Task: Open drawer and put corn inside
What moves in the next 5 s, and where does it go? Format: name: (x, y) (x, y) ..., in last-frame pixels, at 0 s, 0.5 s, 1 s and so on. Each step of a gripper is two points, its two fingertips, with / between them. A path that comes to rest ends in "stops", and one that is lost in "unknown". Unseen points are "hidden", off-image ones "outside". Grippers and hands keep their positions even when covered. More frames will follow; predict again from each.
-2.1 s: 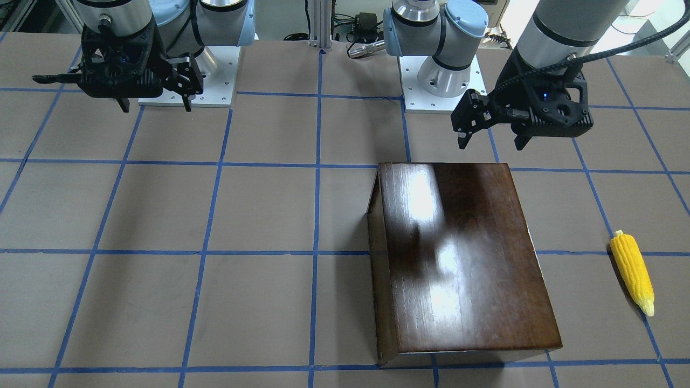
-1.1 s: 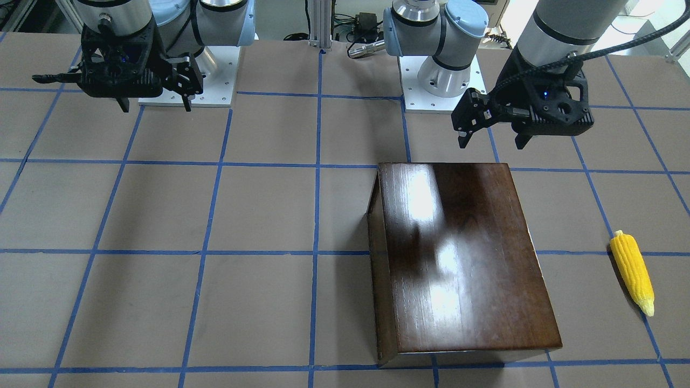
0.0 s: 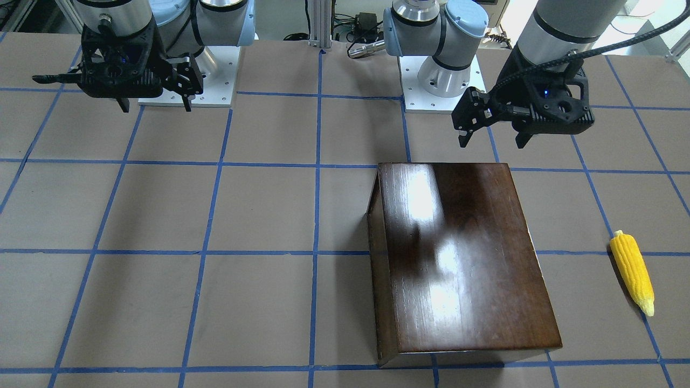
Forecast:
robot's left gripper: (515, 145)/(463, 145) (518, 146)/(466, 145) (563, 150)/(512, 152) (625, 154)/(578, 157) (647, 169)/(602, 169) (631, 209)/(591, 209) (615, 237)/(578, 237) (601, 248)/(567, 247) (580, 256)/(549, 251) (562, 259)/(531, 252) (554, 261)/(525, 255)

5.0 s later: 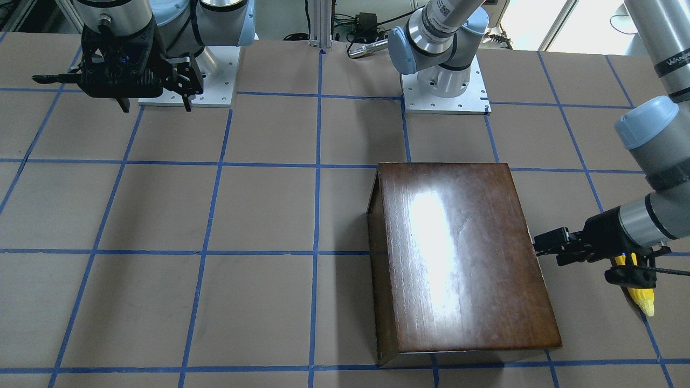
wooden drawer with pale interior: hidden hidden (510, 259) (526, 259) (542, 259) (554, 259) (559, 259) (563, 259) stops
robot's left gripper: (555, 261)/(525, 255) (549, 263)/(520, 257) (552, 264)/(523, 258) (567, 260)/(540, 257) (588, 253)/(561, 252) (602, 249)/(577, 248) (610, 245)/(586, 245) (626, 241)/(598, 241) (673, 244)/(636, 242) (668, 258)/(630, 251) (651, 261)/(615, 254)

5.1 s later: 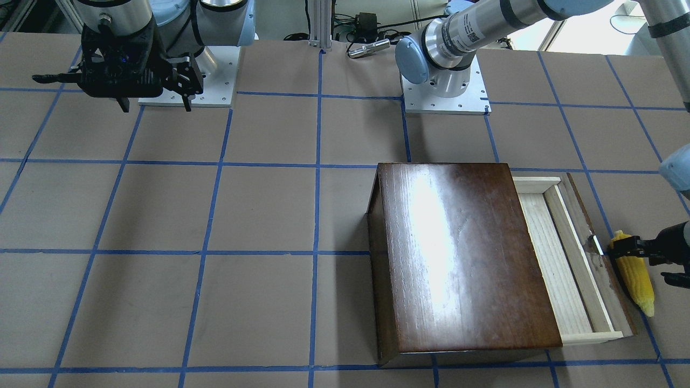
yellow corn cob: (632, 272) (632, 272) (631, 272) (632, 272) (634, 272) (643, 264) (653, 256) (643, 253) (594, 260) (585, 262) (576, 265)
robot's left gripper: (648, 261)/(611, 255) (638, 263)/(604, 257) (633, 265)/(605, 260) (626, 264)/(609, 261) (628, 264)/(611, 261) (633, 261)/(631, 261) (643, 251)/(641, 251) (616, 246)/(613, 245) (569, 252)/(567, 252) (571, 251)/(555, 251) (589, 245)/(547, 245)

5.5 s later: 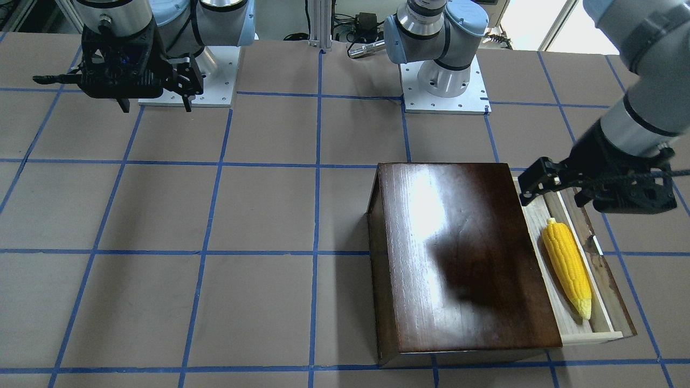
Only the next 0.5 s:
robot's left gripper: (573, 204)/(523, 203) (505, 161)/(452, 160)

